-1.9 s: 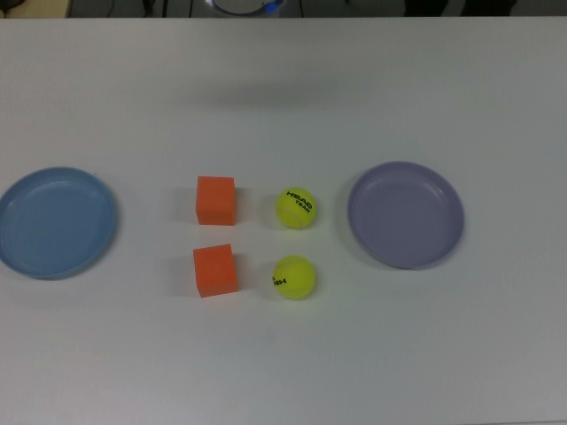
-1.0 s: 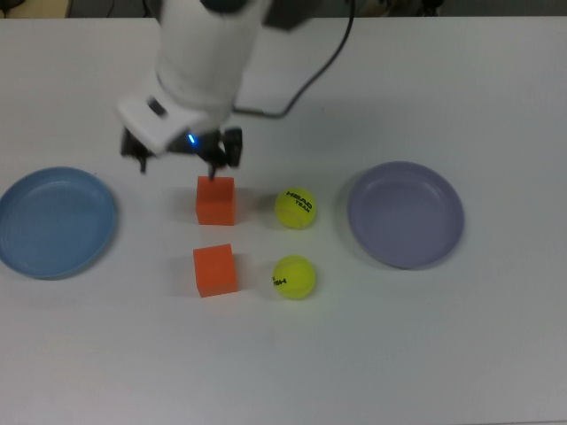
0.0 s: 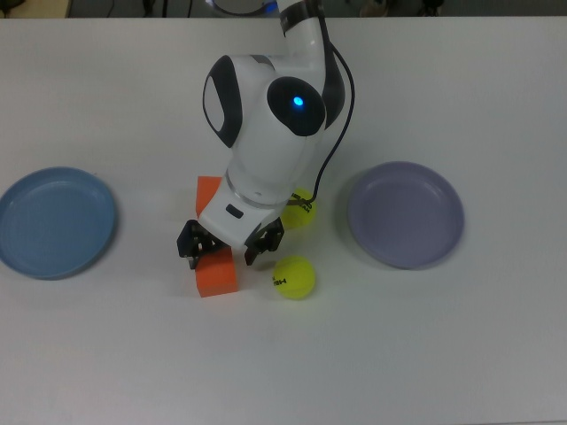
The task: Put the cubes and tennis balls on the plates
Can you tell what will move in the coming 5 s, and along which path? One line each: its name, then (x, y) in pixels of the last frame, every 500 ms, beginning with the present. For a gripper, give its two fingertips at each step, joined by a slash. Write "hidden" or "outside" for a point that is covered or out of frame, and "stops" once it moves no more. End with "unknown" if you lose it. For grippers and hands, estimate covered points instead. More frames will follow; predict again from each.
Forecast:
orange cube: (215, 271) (215, 273) (205, 275) (152, 268) (69, 245) (49, 233) (62, 232) stops
gripper: (189, 264)/(242, 261) (197, 270)/(228, 268) (198, 271)/(222, 269) (137, 264)/(160, 266) (61, 239)/(87, 244) (21, 223)/(43, 228) (5, 213)/(60, 226) (134, 173)/(191, 175) (195, 164)/(245, 161) (181, 178)/(228, 175) (174, 194)/(221, 190)

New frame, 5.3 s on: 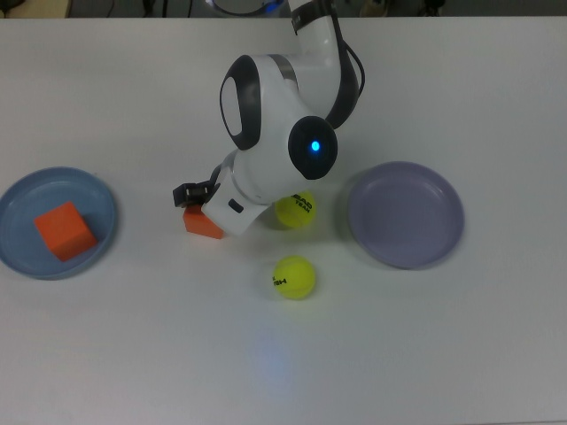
orange cube: (207, 212) (192, 219) (164, 224) (155, 221) (159, 220) (160, 220) (159, 216) (147, 204) (146, 190) stops
gripper: (181, 202)/(221, 198) (180, 205)/(211, 202) (113, 194)/(136, 195) (41, 155)/(63, 160) (106, 174)/(153, 180) (127, 224)/(181, 225) (129, 235)/(181, 233) (125, 220)/(172, 218) (135, 219)/(154, 218) (109, 206)/(138, 208) (104, 156)/(157, 151)

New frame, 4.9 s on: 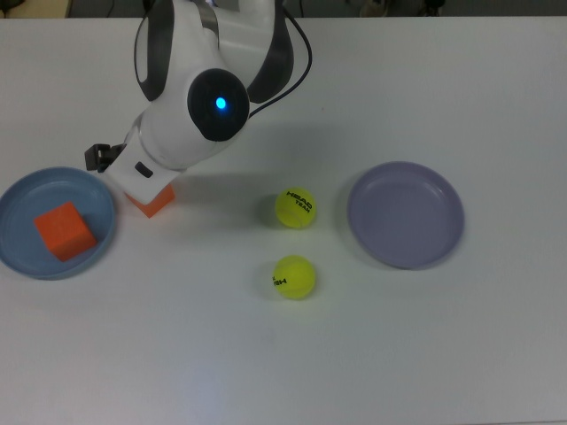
orange cube: (146, 188) (146, 188) (145, 189) (115, 186) (69, 173) (43, 193) stops
yellow tennis ball: (294, 277) (294, 277) (294, 277) (294, 277) (294, 277) (294, 277) (294, 277) (292, 280) (291, 287) (296, 290) (303, 292)
gripper: (99, 165)/(149, 164) (124, 166)/(174, 158) (120, 195)/(165, 186) (106, 196)/(142, 191) (38, 171)/(78, 173) (35, 163)/(95, 170) (112, 200)/(173, 200) (233, 266)/(285, 255) (267, 285)/(313, 272) (270, 293)/(312, 278) (272, 296)/(307, 283)

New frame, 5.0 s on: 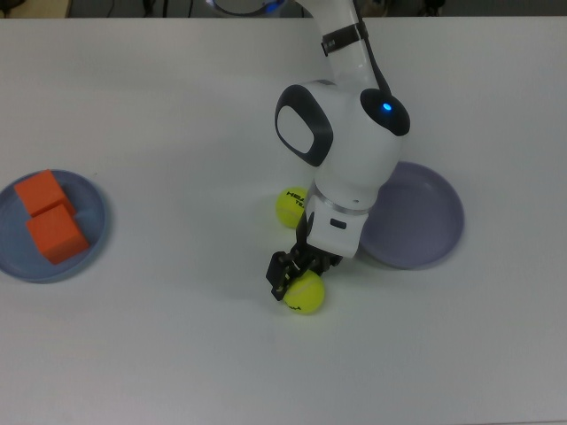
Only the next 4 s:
yellow tennis ball: (304, 292) (314, 295) (365, 255) (383, 229) (399, 230) (422, 222) (431, 222) stops
yellow tennis ball: (296, 208) (296, 208) (296, 208) (296, 208) (296, 208) (296, 208) (296, 208) (295, 214) (353, 209)
gripper: (274, 297)/(306, 284) (285, 300)/(313, 288) (348, 250)/(374, 237) (348, 228)/(374, 217) (342, 201)/(384, 189) (260, 185)/(304, 175) (268, 210)/(309, 197) (273, 222)/(303, 212) (331, 221)/(360, 208)

